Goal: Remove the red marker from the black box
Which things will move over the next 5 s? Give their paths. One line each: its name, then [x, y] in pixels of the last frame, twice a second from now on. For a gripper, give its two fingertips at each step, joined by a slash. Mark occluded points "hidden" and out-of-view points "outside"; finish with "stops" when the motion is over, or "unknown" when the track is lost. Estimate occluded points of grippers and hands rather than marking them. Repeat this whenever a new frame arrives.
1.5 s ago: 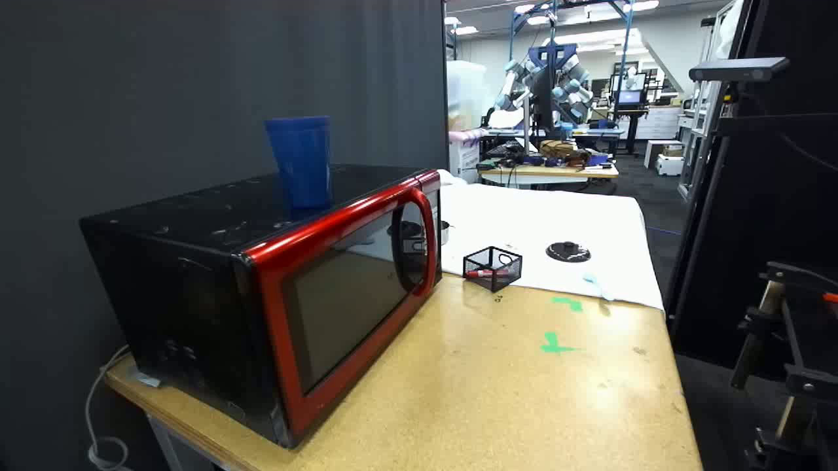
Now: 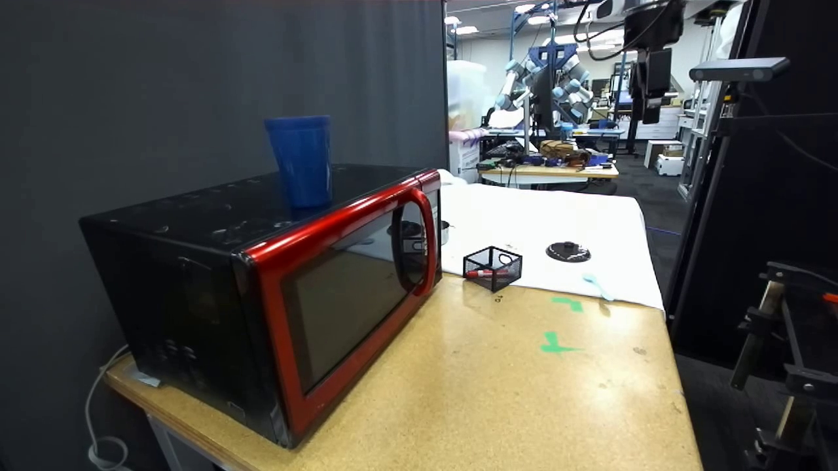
red marker: [488, 273] [488, 273] [488, 273] [488, 273] [488, 273] [488, 273] [488, 273] [489, 274] [485, 266] [483, 245] [506, 253]
gripper: [636, 120]/[649, 124] [626, 126]/[640, 130] [578, 172]/[589, 179] [523, 220]/[529, 230] [498, 239]/[505, 249] [485, 252]/[490, 259] [487, 265]/[488, 267] [495, 276]/[497, 280] [489, 273]/[490, 275] [479, 238]/[480, 240] [507, 249]/[509, 251]

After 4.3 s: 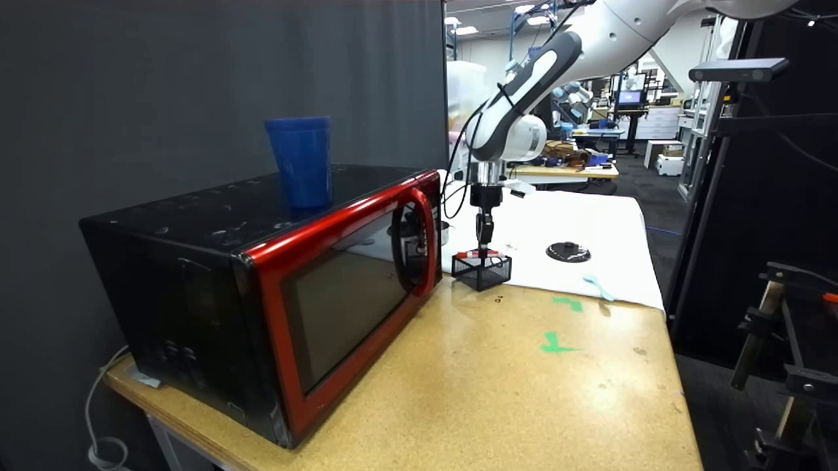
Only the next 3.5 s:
red marker: [479, 254] [488, 234] [531, 279] [562, 304] [584, 313] [607, 323] stops
gripper: [482, 256]/[483, 258] [489, 234]/[490, 235] [531, 278]/[534, 281] [588, 312]/[592, 315] [604, 312]/[617, 321] [600, 305]/[626, 321] [591, 295]/[619, 310] [588, 249]/[614, 261]

